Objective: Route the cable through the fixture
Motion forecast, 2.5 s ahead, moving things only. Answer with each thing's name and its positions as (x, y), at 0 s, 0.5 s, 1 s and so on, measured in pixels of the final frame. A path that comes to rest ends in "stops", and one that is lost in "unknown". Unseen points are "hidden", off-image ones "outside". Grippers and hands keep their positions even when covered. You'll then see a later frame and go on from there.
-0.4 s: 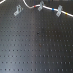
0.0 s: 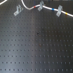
white cable with colored bands: (37, 6) (36, 7) (34, 8) (35, 7) (35, 7) (35, 7)

